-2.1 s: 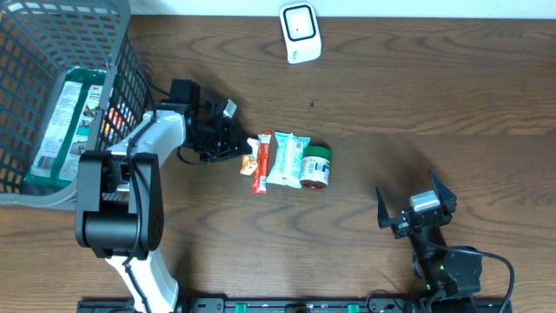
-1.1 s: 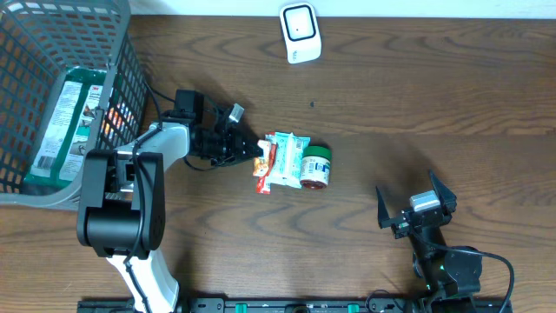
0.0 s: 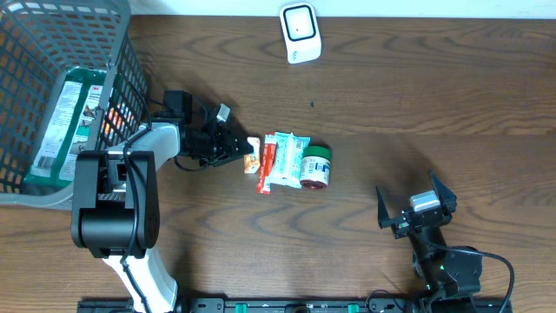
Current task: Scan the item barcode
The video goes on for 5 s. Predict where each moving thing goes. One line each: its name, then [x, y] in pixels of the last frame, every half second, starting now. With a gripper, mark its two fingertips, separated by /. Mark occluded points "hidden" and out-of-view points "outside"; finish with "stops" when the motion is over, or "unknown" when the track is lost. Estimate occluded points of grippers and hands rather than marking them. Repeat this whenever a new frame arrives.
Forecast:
small orange tissue pack: [116, 120] [116, 120] [116, 120] [116, 120] [116, 120] [116, 120] [109, 120] [92, 119] [75, 118] [43, 94] [105, 92]
robot's left gripper: [240, 152]/[249, 148] [231, 141]/[245, 137] [207, 105]/[227, 100] [97, 83]/[122, 68] [57, 90]/[79, 70] [70, 101]/[90, 82] [78, 113]/[95, 96] [97, 120]/[99, 119] [57, 126]/[58, 125] [16, 98]/[17, 96] [89, 95]/[90, 94]

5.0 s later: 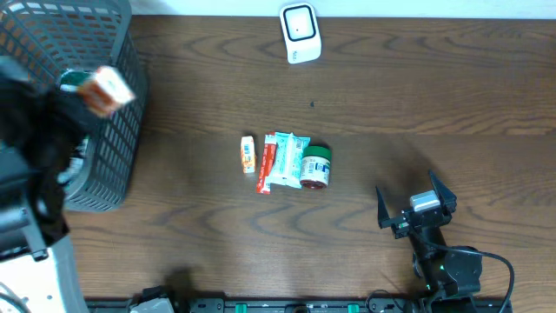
small orange tissue pack: [105, 92] [200, 118] [205, 124] [203, 127] [202, 129] hidden hidden hidden [223, 143] stops
robot's left gripper: [89, 95]/[90, 94] [188, 110]/[190, 109] [182, 116]/[184, 115] [191, 125]/[192, 124] [183, 135]/[184, 134] [195, 139]/[196, 138] [206, 141]/[207, 141] [195, 123]/[221, 119] [194, 114]/[210, 118] [200, 116]/[218, 123] [207, 132]/[220, 137]

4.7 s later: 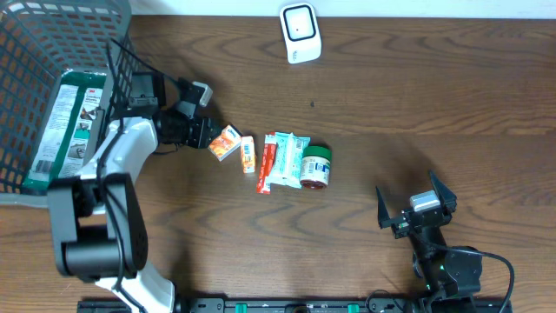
robot's left gripper: [204, 124]/[217, 130] [209, 133]/[221, 137] [212, 138]/[219, 140] [211, 139]/[220, 142] [216, 142]/[218, 142] [211, 129]/[214, 130] [200, 135]/[202, 134] [206, 143]/[208, 143] [219, 145]/[222, 146] [218, 145]/[226, 145] [221, 141]/[230, 142]

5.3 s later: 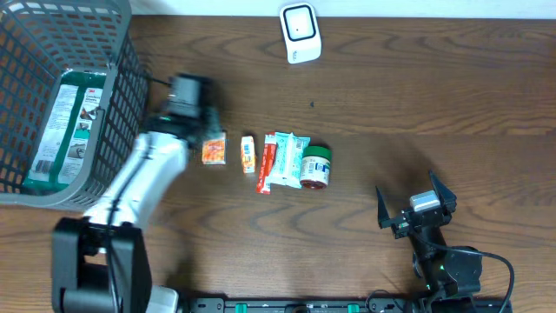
small orange tissue pack: [214, 148] [214, 148] [215, 149] [220, 150] [224, 152] hidden hidden hidden [235, 158] stops
robot's left gripper: [192, 123]/[207, 121] [198, 138]/[209, 138] [208, 142]/[209, 142] [215, 145]/[217, 145] [224, 152]/[226, 152] [230, 154]/[235, 154] [233, 155]/[244, 157] [220, 144]/[233, 144] [101, 70]/[121, 60] [28, 102]/[55, 81] [58, 132]/[92, 118]

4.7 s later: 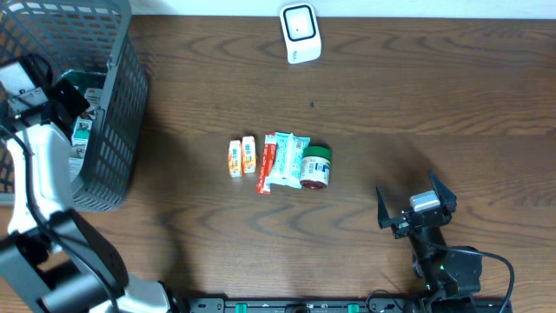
small orange tissue pack: [248, 154] [248, 154] [248, 154] [248, 154] [248, 154] [256, 150] stops
green and white 3M packet: [68, 131] [68, 131] [67, 131] [38, 104] [45, 100] [203, 178] [283, 218] stops
robot's left gripper: [37, 114]/[66, 95] [63, 139]/[98, 127] [72, 134]/[80, 131] [45, 109]/[47, 108] [31, 92]/[33, 91] [214, 134]/[216, 134] [248, 143]/[255, 143] [194, 110]/[227, 105] [38, 45]/[73, 25] [30, 73]/[62, 50] [21, 97]/[52, 68]

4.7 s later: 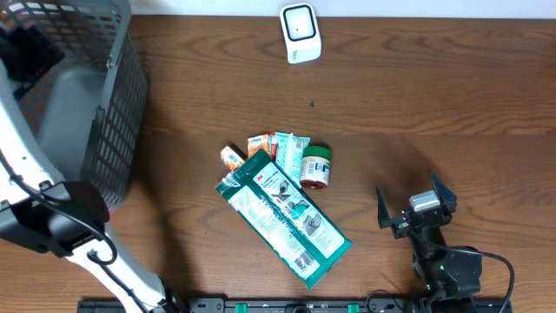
robot's left gripper: [23, 84]/[55, 57] [17, 99]/[53, 63] stops
robot's right gripper: [379, 187]/[426, 172] [379, 187]/[426, 172] [379, 187]/[426, 172] [379, 187]/[426, 172] [379, 186]/[426, 171] [371, 190]/[416, 173] [376, 181]/[421, 165] [391, 157]/[441, 147] [367, 140]/[401, 142] [322, 144]/[366, 150] [303, 151]/[342, 156]

